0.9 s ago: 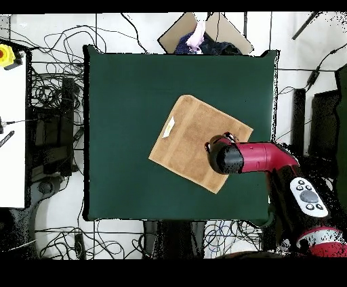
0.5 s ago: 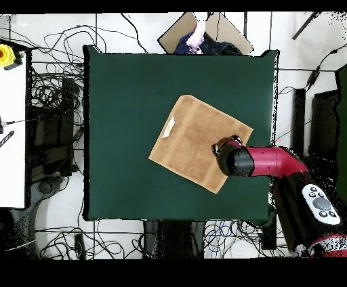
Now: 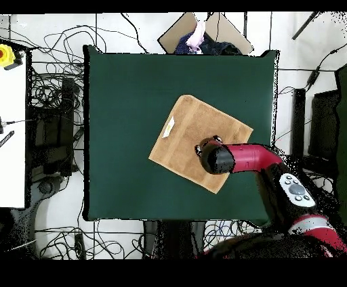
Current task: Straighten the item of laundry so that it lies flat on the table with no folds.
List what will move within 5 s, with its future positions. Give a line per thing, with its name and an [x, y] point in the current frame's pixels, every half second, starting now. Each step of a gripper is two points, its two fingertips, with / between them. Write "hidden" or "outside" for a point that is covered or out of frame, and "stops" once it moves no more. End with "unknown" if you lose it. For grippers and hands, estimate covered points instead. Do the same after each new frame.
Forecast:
tan towel with white label: [201, 144] [198, 143] [198, 143] [198, 143] [198, 143] [198, 143] [194, 143] [168, 145] [163, 145] stops
gripper: [199, 144]/[207, 140] [191, 143]/[198, 138] [191, 143]/[198, 138] [191, 143]/[198, 139] [190, 143]/[199, 140] [190, 143]/[199, 140] [185, 141]/[194, 140] [157, 143]/[166, 142] [155, 144]/[164, 143] [155, 147]/[164, 146] [157, 160]/[167, 159]

